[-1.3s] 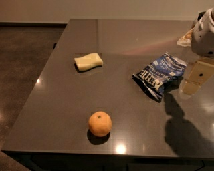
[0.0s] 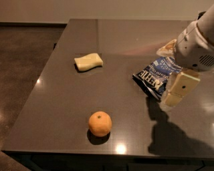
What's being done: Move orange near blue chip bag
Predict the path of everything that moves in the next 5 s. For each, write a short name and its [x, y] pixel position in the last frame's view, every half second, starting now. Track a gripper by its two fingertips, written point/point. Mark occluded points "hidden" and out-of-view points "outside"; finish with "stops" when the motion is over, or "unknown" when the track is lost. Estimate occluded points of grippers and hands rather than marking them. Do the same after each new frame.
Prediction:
orange: [100, 124] [100, 124] [100, 124] [100, 124] [100, 124] [100, 124] [102, 121] [106, 117] [118, 104] [136, 95] [148, 93]
robot gripper: [157, 53]/[164, 109] [140, 63]/[147, 121] [123, 74]/[131, 133] [107, 85]/[115, 145] [96, 93]/[105, 153] [90, 96]/[100, 156] [91, 99]/[98, 148] [94, 103]/[98, 136] [107, 96]/[109, 120] [125, 88]/[126, 109] [138, 86]/[139, 105]

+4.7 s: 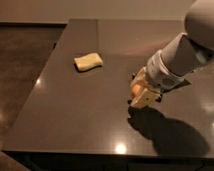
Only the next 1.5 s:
orange: [142, 93] [149, 94] [153, 94] [155, 94]
robot gripper: [131, 85]/[132, 106] [140, 86]/[140, 106] [144, 86]/[143, 105] [147, 85]/[146, 105]

